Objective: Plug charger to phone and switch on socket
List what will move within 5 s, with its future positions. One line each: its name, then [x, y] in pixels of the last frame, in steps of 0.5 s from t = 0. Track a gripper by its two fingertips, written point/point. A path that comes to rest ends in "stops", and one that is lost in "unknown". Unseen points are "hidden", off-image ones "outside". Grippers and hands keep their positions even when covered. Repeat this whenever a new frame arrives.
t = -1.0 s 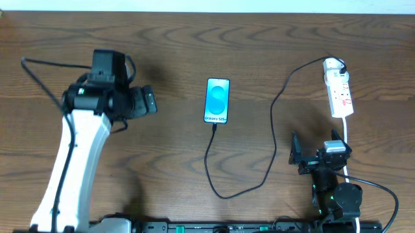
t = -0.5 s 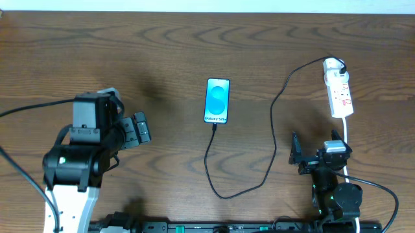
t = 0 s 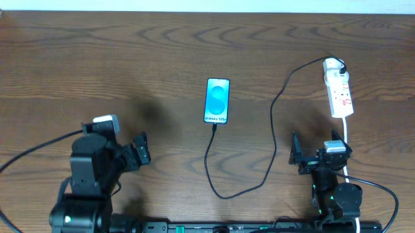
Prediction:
robot's left gripper: [109, 140]/[143, 134] [111, 140]/[145, 137] [113, 141]/[146, 139] [113, 138]/[146, 137] [115, 131]/[148, 131] [113, 126]/[147, 127] [114, 132]/[148, 132] stops

